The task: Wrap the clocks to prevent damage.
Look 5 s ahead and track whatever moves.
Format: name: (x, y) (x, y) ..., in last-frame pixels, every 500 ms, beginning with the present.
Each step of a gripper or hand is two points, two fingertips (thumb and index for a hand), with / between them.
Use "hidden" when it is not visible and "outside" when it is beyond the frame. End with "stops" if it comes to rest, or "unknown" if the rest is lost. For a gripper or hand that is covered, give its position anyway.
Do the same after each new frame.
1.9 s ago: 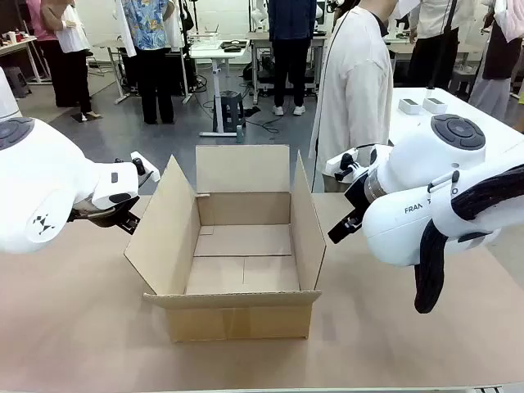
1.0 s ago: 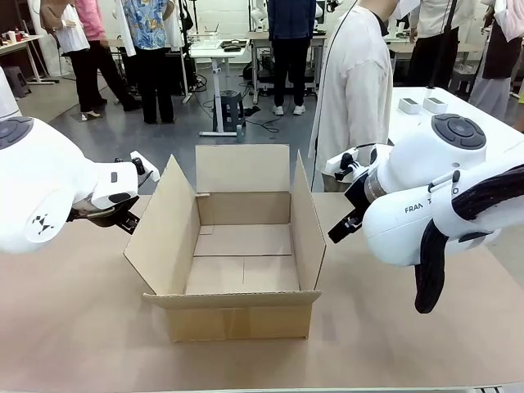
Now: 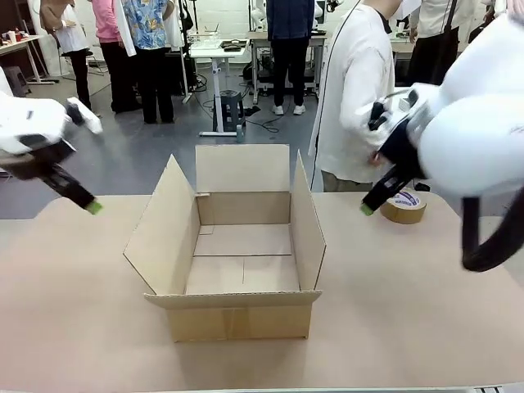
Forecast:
white digital clock: hidden hidden (411, 106) hidden hidden hidden (446, 131) (448, 131) hidden hidden (449, 132)
white digital clock: hidden hidden (435, 106) (446, 114) (466, 128) (470, 132) stops
hand on the left: (378, 156)/(375, 163) (449, 107)/(454, 108) (445, 109)/(451, 110) (455, 117)/(461, 119) (474, 129)/(480, 133) (480, 132)/(487, 137) (467, 133)/(475, 140) (470, 129)/(477, 134) (486, 131)/(495, 136) (501, 132)/(512, 138) (458, 151)/(465, 157)
hand on the right: outside outside (404, 100)/(418, 100) outside outside (449, 120)/(458, 120) (439, 120)/(450, 120) (439, 118)/(449, 120) (439, 113)/(448, 112) (440, 108)/(448, 103) outside
robot's left gripper: (95, 210)/(71, 189) (34, 189)/(20, 162) (28, 171)/(26, 145) outside outside outside outside outside outside outside (7, 68)/(7, 68)
robot's right gripper: (394, 187)/(367, 209) (452, 149)/(429, 179) (445, 136)/(438, 161) (499, 134)/(511, 159) outside outside outside outside outside (473, 93)/(472, 94) (455, 77)/(455, 77)

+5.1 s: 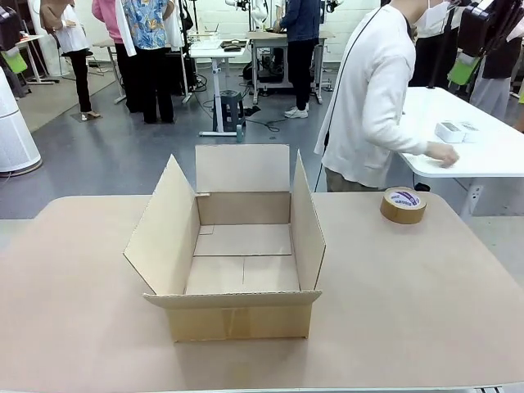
bubble wrap sheet: (454, 135) (451, 131) (456, 132) (451, 123) (450, 120) (454, 131) (460, 124) (459, 128) (458, 129) hidden hidden
hand on the left: (449, 155)/(455, 161) (447, 133)/(456, 139) (480, 135)/(490, 144) (469, 119)/(481, 120) (458, 121)/(472, 126) (467, 148)/(477, 156) (463, 107)/(471, 110) (455, 115)/(465, 117) (450, 120)/(461, 122) outside outside
hand on the right: outside outside (429, 115)/(440, 115) outside (444, 111)/(456, 103) (449, 129)/(463, 125) (458, 114)/(469, 110) (458, 117)/(471, 116) (458, 119)/(472, 120) outside outside
robot's left gripper: (17, 70)/(17, 70) (18, 72)/(17, 72) (60, 81)/(60, 81) (128, 133)/(128, 133) (146, 166)/(146, 166) (144, 162)/(144, 162) (160, 173)/(159, 173) (174, 197)/(174, 197) (154, 197)/(154, 197) (148, 219)/(148, 219) (151, 225)/(151, 225)
robot's right gripper: (456, 80)/(456, 80) (455, 80)/(455, 80) (394, 99)/(394, 99) (316, 157)/(316, 157) (308, 173)/(308, 173) (306, 178)/(305, 178) (294, 192)/(294, 192) (299, 201)/(298, 201) (321, 208)/(320, 208) (352, 222)/(352, 222) (356, 232)/(356, 232)

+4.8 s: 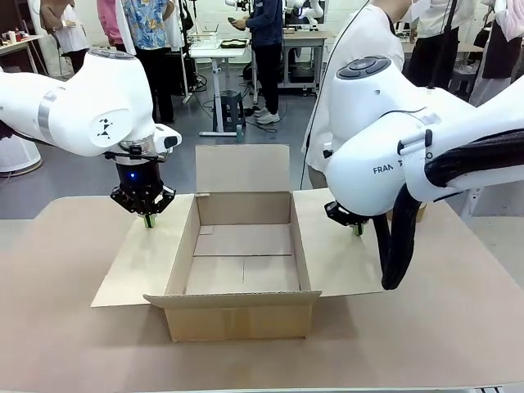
white digital clock: hidden hidden hidden hidden hidden hidden (311, 136) (267, 133) (265, 108) (253, 150) (249, 225)
white digital clock: hidden hidden hidden hidden hidden hidden (314, 126) (270, 120) (263, 83) (251, 154) (248, 257)
bubble wrap sheet: hidden hidden hidden hidden hidden hidden (312, 132) (268, 124) (262, 92) (251, 153) (247, 250)
hand on the left: outside outside outside outside outside (330, 122)/(336, 129) (297, 119)/(296, 126) (248, 112)/(252, 116) (236, 90)/(244, 97) (235, 131)/(222, 145) (230, 235)/(208, 248)
hand on the right: outside outside outside outside outside outside outside (296, 111)/(286, 125) (295, 89)/(293, 101) (280, 130)/(294, 153) (263, 221)/(286, 243)
robot's left gripper: (151, 225)/(151, 225) (152, 225)/(152, 225) (155, 235)/(155, 235) (162, 235)/(162, 235) stops
robot's right gripper: (358, 230)/(358, 230) (356, 230)/(356, 230) (346, 244)/(345, 244) stops

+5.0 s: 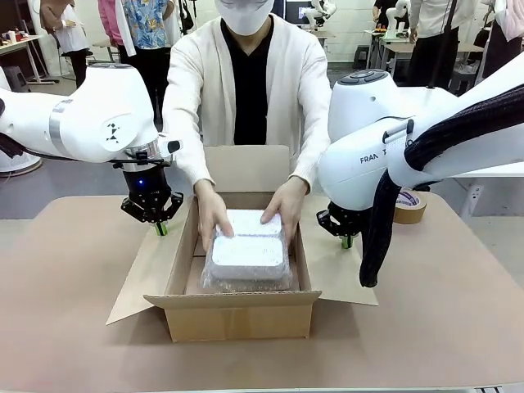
white digital clock: (249, 225) (247, 235) (246, 241) stops
hand on the left: (230, 235)/(208, 248) (236, 202)/(226, 217) (239, 182)/(237, 199) outside outside outside outside outside outside (232, 201)/(225, 212) (232, 204)/(225, 215)
hand on the right: (263, 221)/(286, 243) (265, 190)/(273, 211) (267, 171)/(265, 192) outside outside outside outside outside outside (277, 189)/(282, 196) (258, 179)/(256, 187)
robot's left gripper: (163, 234)/(163, 234) (163, 234)/(163, 234) (163, 234)/(163, 234) (163, 234)/(163, 234) (163, 233)/(163, 233) (140, 189)/(140, 189) (86, 162)/(86, 162) (73, 184)/(73, 184) (39, 202)/(39, 202) stops
robot's right gripper: (347, 244)/(346, 244) (347, 244)/(346, 244) (347, 244)/(346, 244) (347, 244)/(346, 244) (347, 243)/(346, 243) (366, 204)/(366, 204) (437, 169)/(437, 169) (457, 182)/(457, 182) (471, 190)/(471, 190) stops

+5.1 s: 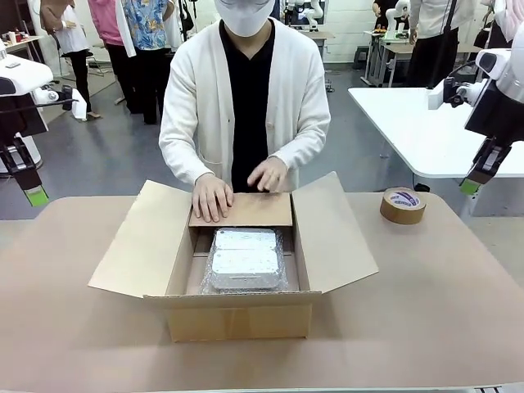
hand on the left: (232, 205)/(225, 216) (213, 232)/(200, 241) (212, 235)/(196, 243) (221, 233)/(203, 246) (230, 235)/(212, 253) (227, 239)/(208, 254) (227, 240)/(206, 256) stops
hand on the right: (253, 177)/(249, 184) (250, 195)/(260, 201) (250, 199)/(262, 205) (250, 199)/(262, 205) (264, 180)/(271, 186) outside outside outside outside outside outside
robot's right gripper: (468, 190)/(468, 190) (468, 190)/(468, 190) (468, 190)/(468, 190) (468, 190)/(468, 190) (468, 190)/(468, 190) (468, 190)/(468, 190) (435, 193)/(435, 193) (386, 239)/(386, 240) (383, 242)/(383, 242) (368, 248)/(369, 249) (344, 250)/(344, 250)

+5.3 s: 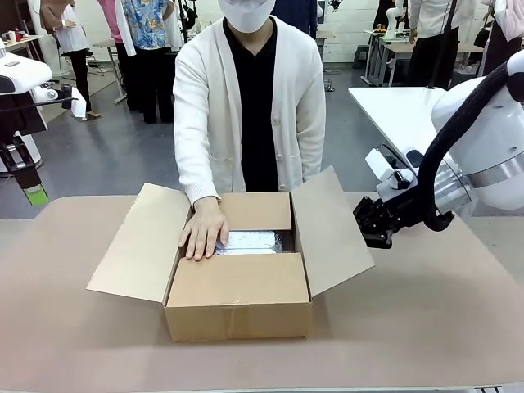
cardboard box: (237, 260) (229, 260) (224, 261) stops
hand on the left: (224, 244)/(208, 256) (224, 244)/(208, 257) (224, 245)/(208, 257) (224, 245)/(208, 258) (224, 246)/(209, 260) (224, 227)/(208, 239) (212, 206)/(203, 216) (204, 193)/(199, 202) outside outside outside
robot's left gripper: (40, 202)/(40, 202) (40, 202)/(40, 202) (40, 202)/(40, 202) (40, 202)/(40, 202) (40, 202)/(40, 202) (40, 202)/(40, 202) (40, 202)/(40, 202) (40, 202)/(40, 202) (37, 196)/(37, 196) (63, 226)/(63, 225) (66, 231)/(66, 231)
robot's right gripper: (336, 244)/(336, 244) (318, 233)/(318, 234) (290, 247)/(290, 248) (285, 251)/(285, 251) (281, 254)/(281, 254) stops

